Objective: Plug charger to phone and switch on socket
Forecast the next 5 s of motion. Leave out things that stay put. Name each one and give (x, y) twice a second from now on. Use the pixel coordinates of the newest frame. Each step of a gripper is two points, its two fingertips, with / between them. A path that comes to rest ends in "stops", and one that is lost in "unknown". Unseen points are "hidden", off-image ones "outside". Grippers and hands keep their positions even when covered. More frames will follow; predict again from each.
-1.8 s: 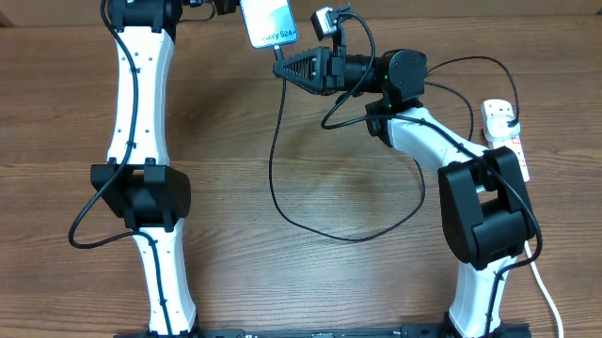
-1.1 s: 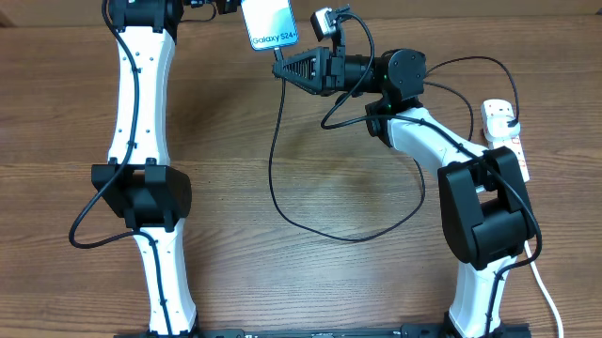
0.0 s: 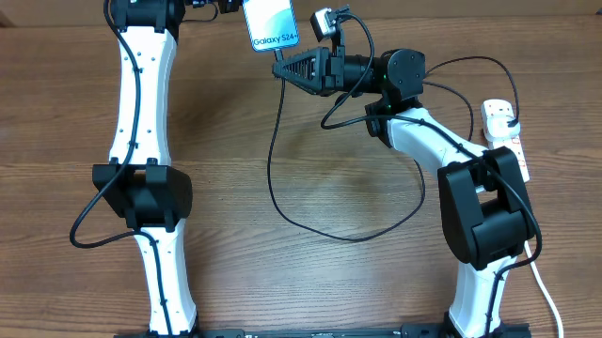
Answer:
Galaxy smartphone: (269, 14) (273, 18) (269, 19) (248, 21) (248, 53) (275, 102) (298, 132) (309, 146) stops
black charger cable plug: (278, 55) (281, 60) (278, 62) (259, 63) (257, 96) (278, 142) (299, 168) (311, 181) (310, 183) stops
robot's left gripper: outside outside outside outside (251, 26)/(251, 26) (290, 89)/(290, 89) (310, 127)/(311, 127) (313, 132)/(314, 132) (310, 135)/(317, 132) stops
robot's right gripper: (277, 65)/(277, 65) (285, 46)/(281, 54) (300, 35)/(292, 50) (323, 70)/(331, 103) (350, 108)/(375, 134) (372, 96)/(404, 120) (376, 117)/(412, 138) stops

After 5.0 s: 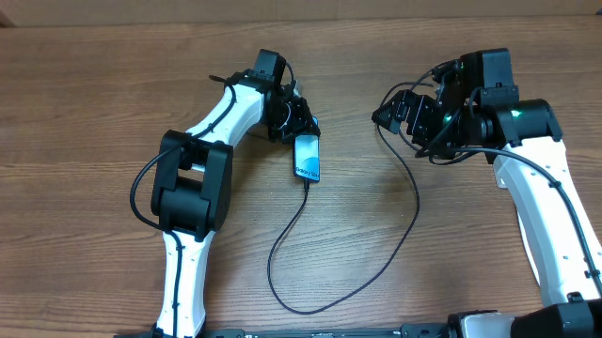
robot's left gripper: (308, 137)/(318, 133) (290, 144)/(322, 129) (269, 148)/(306, 135) (228, 122)/(273, 115) (210, 113)/(264, 112) stops
robot's right gripper: (376, 118)/(413, 138) (376, 118)/(413, 137) (376, 121)/(413, 140) (376, 121)/(413, 140) (376, 121)/(413, 140) (378, 115)/(415, 132) (475, 91)/(508, 120) (520, 92)/(550, 124) (508, 108)/(538, 138) (496, 112)/(525, 139) (492, 110)/(520, 135)

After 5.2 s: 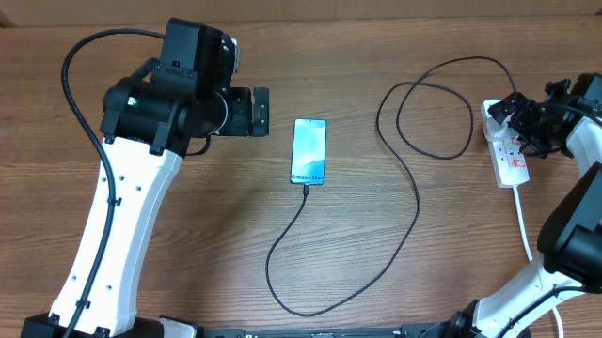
robot's left gripper: (210, 113)/(264, 113) (210, 113)/(264, 113) (210, 113)/(264, 113) (210, 113)/(264, 113) (210, 113)/(264, 113) (210, 113)/(264, 113) (210, 113)/(264, 113) (210, 113)/(264, 113) (210, 114)/(264, 114) (196, 112)/(253, 111) (163, 137)/(219, 136)
robot's right gripper: (491, 110)/(519, 135) (489, 112)/(517, 136) (488, 114)/(515, 138) (482, 114)/(510, 138) (478, 118)/(505, 142) (507, 116)/(533, 146) (538, 101)/(572, 134) stops

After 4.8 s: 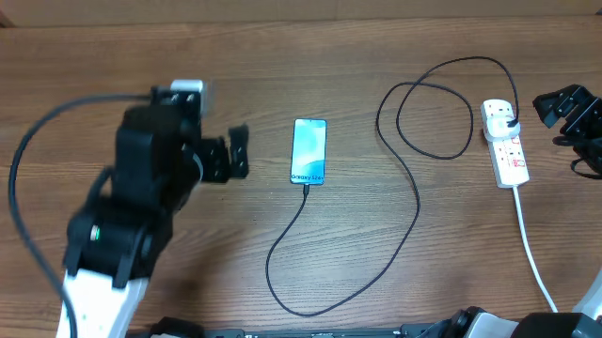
robot's left gripper: (184, 130)/(241, 131) (148, 144)/(206, 150) (140, 178)/(196, 182) (152, 196)/(200, 192) (149, 203)/(196, 196) stops
robot's right gripper: (538, 103)/(572, 135) (538, 103)/(572, 135) (538, 103)/(572, 135) (538, 103)/(572, 135) (538, 103)/(572, 135) (537, 103)/(571, 135) (537, 103)/(571, 135) (537, 103)/(571, 135) (537, 102)/(572, 134) (514, 84)/(566, 92) (439, 155)/(489, 141)

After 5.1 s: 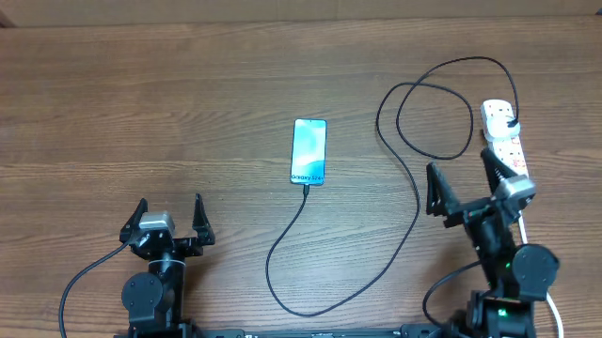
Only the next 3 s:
robot's right gripper: (434, 163)/(483, 149) (427, 186)/(476, 176) (425, 191)/(472, 187) stops

